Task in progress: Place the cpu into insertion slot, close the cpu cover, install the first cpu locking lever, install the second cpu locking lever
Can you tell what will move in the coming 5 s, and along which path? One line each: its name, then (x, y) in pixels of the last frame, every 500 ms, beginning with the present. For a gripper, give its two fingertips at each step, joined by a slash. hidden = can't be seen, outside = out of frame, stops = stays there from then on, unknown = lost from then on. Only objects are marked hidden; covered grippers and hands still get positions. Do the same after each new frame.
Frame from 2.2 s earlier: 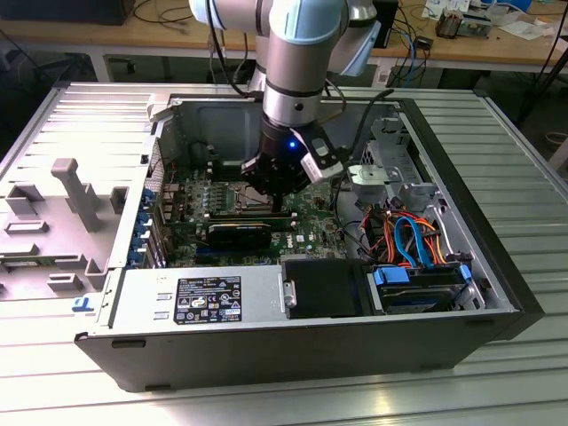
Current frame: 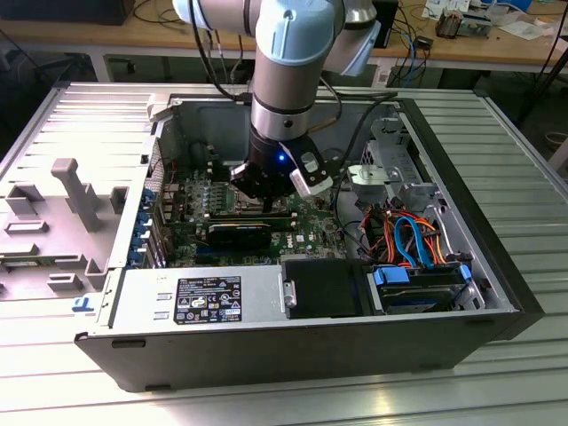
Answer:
gripper: (266, 209)/(266, 209) (262, 205)/(262, 205) (257, 202)/(256, 202) (251, 204)/(250, 204) (244, 206)/(243, 206) (236, 207)/(236, 207) (233, 208)/(233, 208) stops

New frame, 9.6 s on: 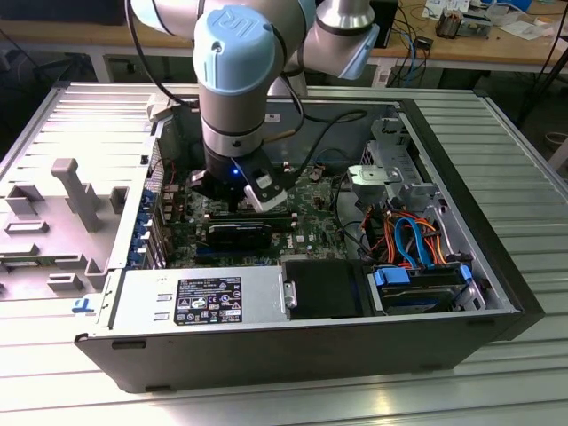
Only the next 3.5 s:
gripper: (233, 207)/(233, 207) (239, 204)/(239, 204) (244, 200)/(243, 200) (249, 198)/(248, 198) (254, 197)/(254, 197) (257, 195)/(257, 195) (257, 191)/(257, 191) (257, 186)/(257, 186)

